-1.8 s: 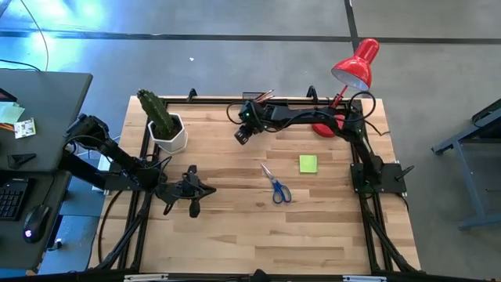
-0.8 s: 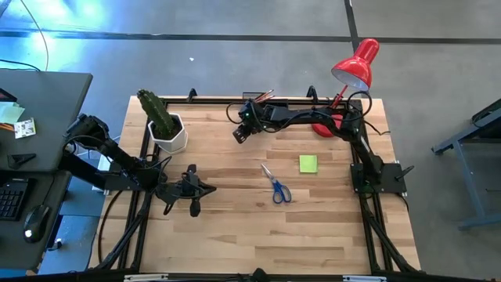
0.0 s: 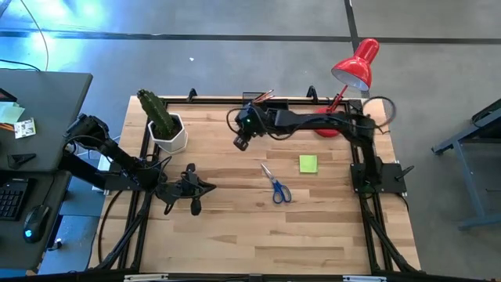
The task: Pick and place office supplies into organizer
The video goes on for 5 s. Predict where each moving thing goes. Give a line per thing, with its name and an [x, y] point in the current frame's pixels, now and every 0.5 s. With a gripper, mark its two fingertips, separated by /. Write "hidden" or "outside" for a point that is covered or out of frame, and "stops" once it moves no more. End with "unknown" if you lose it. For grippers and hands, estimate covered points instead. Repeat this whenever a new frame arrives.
robot's left gripper: [216, 187]/[216, 187] [224, 182]/[224, 182] [237, 147]/[237, 147] [241, 129]/[247, 133] [243, 125]/[248, 127] [241, 128]/[247, 130] stops
robot's right gripper: [236, 133]/[239, 128] [263, 149]/[266, 144] [276, 165]/[279, 160] stops

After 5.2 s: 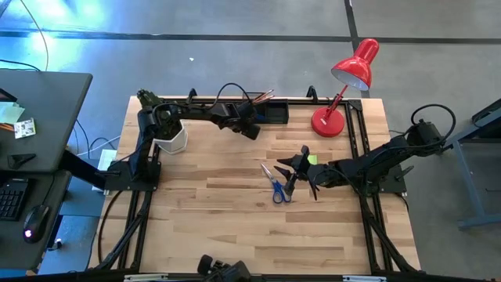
robot's left gripper: [240, 127]/[246, 129] [238, 124]/[243, 127] [238, 126]/[244, 129] [233, 142]/[238, 146] [231, 157]/[235, 162] [234, 156]/[237, 162] [225, 176]/[227, 183] [223, 194]/[223, 202] [218, 195]/[216, 203] [215, 190]/[214, 198] [214, 191]/[213, 199]
robot's right gripper: [274, 166]/[276, 161] [274, 166]/[276, 161] [274, 167]/[277, 161] [275, 167]/[277, 162] [275, 168]/[277, 162] [275, 169]/[278, 163] [275, 174]/[277, 169] [259, 174]/[260, 168] [237, 166]/[238, 161] [234, 166]/[234, 161] [233, 169]/[233, 162]

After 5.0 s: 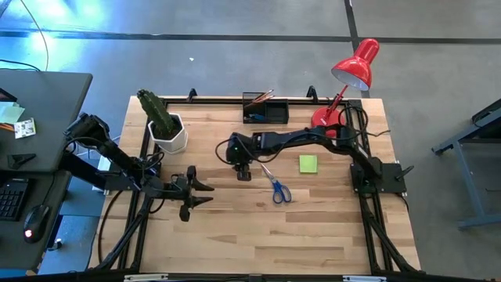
robot's left gripper: [214, 191]/[213, 199] [214, 191]/[213, 199] [214, 191]/[213, 199] [214, 191]/[213, 199] [214, 191]/[213, 199] [214, 192]/[213, 199] [214, 191]/[214, 199] [214, 192]/[214, 199] [214, 191]/[214, 199] [225, 192]/[225, 200] [254, 191]/[252, 199]
robot's right gripper: [233, 169]/[233, 162] [237, 167]/[237, 160] [237, 168]/[237, 163] [237, 167]/[237, 164] [238, 162]/[238, 159] [248, 121]/[249, 118] [253, 113]/[254, 109] [263, 136]/[265, 129] [280, 166]/[282, 160] [287, 185]/[288, 179] [291, 203]/[293, 196]

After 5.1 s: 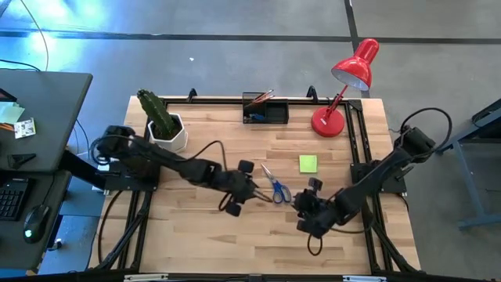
blue-handled scissors: [278, 186] [278, 186] [278, 186] [278, 185] [278, 185] [274, 188] [267, 193] [265, 195] stops
robot's left gripper: [258, 188]/[255, 196] [256, 193]/[253, 201] [247, 212]/[245, 220] [246, 211]/[244, 219] [247, 208]/[245, 216] [252, 195]/[250, 202] [256, 192]/[253, 199] [260, 185]/[258, 191] [260, 185]/[259, 191] [259, 187]/[259, 188] [259, 185]/[259, 186]
robot's right gripper: [291, 204]/[293, 197] [290, 204]/[291, 197] [287, 204]/[287, 198] [287, 203]/[287, 197] [288, 200]/[288, 199] [285, 204]/[285, 203] [280, 209]/[280, 208] [278, 210]/[278, 209] [277, 210]/[277, 209] stops

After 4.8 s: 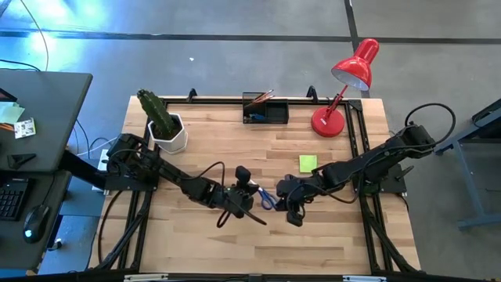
blue-handled scissors: [264, 195] [262, 195] [260, 194] [260, 192] [260, 191] [262, 190] [266, 190] [277, 190] [300, 188] [306, 187] [306, 187]
robot's right gripper: [277, 210]/[276, 207] [274, 210]/[273, 205] [279, 204]/[278, 195] [288, 196]/[289, 184] [277, 194]/[279, 182] [269, 199]/[269, 187] [268, 195]/[270, 183] [269, 187]/[270, 186] [307, 188]/[309, 181] [321, 199]/[324, 193] [322, 197]/[323, 192]

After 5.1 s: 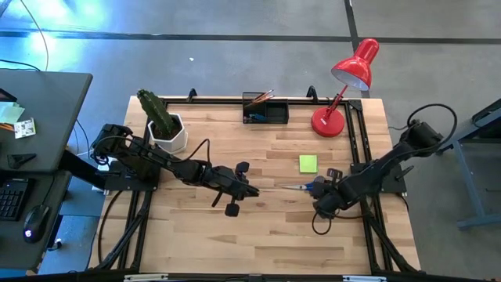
blue-handled scissors: [306, 187] [306, 187] [307, 185] [310, 178] [296, 153] [279, 127] [263, 110] [257, 125] [251, 140] [246, 150] [246, 157]
robot's left gripper: [259, 196]/[259, 196] [258, 197]/[258, 197] [258, 197]/[258, 197] [256, 196]/[256, 196] [236, 189]/[236, 189] [227, 197]/[227, 198] [226, 187]/[226, 187] [224, 152]/[224, 154] [228, 140]/[231, 153] [234, 141]/[235, 148] [235, 144]/[236, 148]
robot's right gripper: [321, 196]/[322, 191] [319, 196]/[320, 191] [319, 196]/[319, 195] [323, 190]/[323, 189] [307, 161]/[307, 160] [275, 135]/[275, 134] [271, 119]/[271, 118] [265, 135]/[265, 135] [261, 151]/[261, 150] [260, 158]/[260, 158] [259, 167]/[259, 166]

